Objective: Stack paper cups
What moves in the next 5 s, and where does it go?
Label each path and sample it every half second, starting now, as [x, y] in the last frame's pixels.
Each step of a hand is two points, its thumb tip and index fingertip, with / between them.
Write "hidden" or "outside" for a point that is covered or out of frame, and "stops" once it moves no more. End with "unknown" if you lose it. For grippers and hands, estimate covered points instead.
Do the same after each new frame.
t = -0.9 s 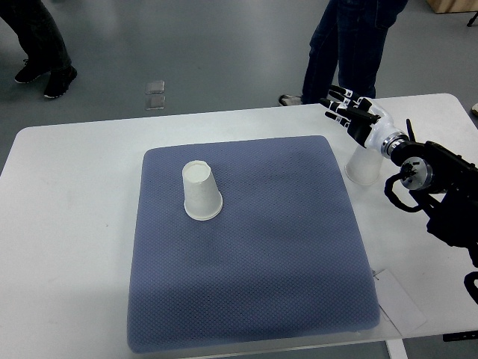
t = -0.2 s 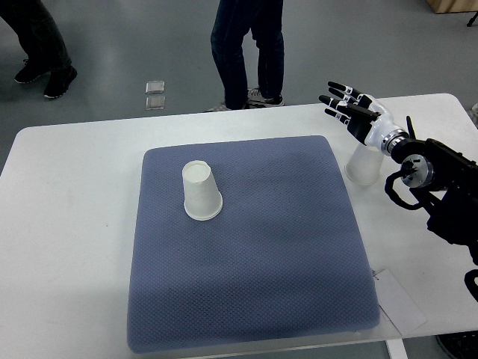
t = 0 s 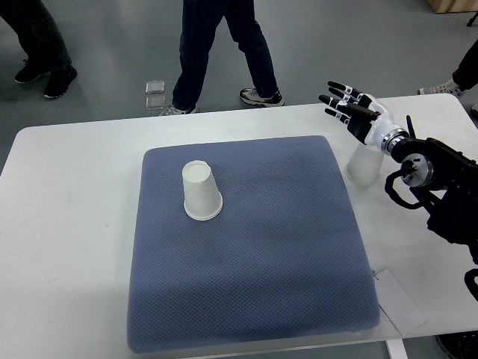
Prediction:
white paper cup: [365, 160] [365, 160] [365, 160] [365, 160] [365, 160] [365, 160] [365, 160] [366, 160] [370, 160] [347, 139] [285, 89]
black and white robot hand: [320, 97]/[329, 83] [319, 92]/[328, 78] [323, 90]/[327, 67] [335, 104]/[332, 77] [350, 130]/[339, 103] [365, 155]/[346, 129] [374, 160]/[354, 135] [373, 164]/[354, 142] [374, 165]/[358, 145] [352, 144]/[335, 125] [294, 95]/[271, 73]

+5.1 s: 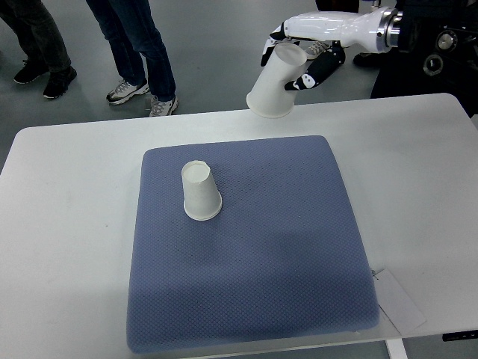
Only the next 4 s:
white paper cup: [276, 82] [216, 116] [191, 141] [191, 151] [195, 154] [195, 163] [199, 183] [201, 188] [201, 188]
black and white robot hand: [285, 87]/[262, 65] [225, 121]/[197, 101] [199, 145]/[170, 129] [198, 156]/[170, 142] [202, 159]/[174, 145] [205, 167]/[176, 155] [213, 176]/[178, 161] [235, 125]/[210, 95] [296, 90]/[295, 64]

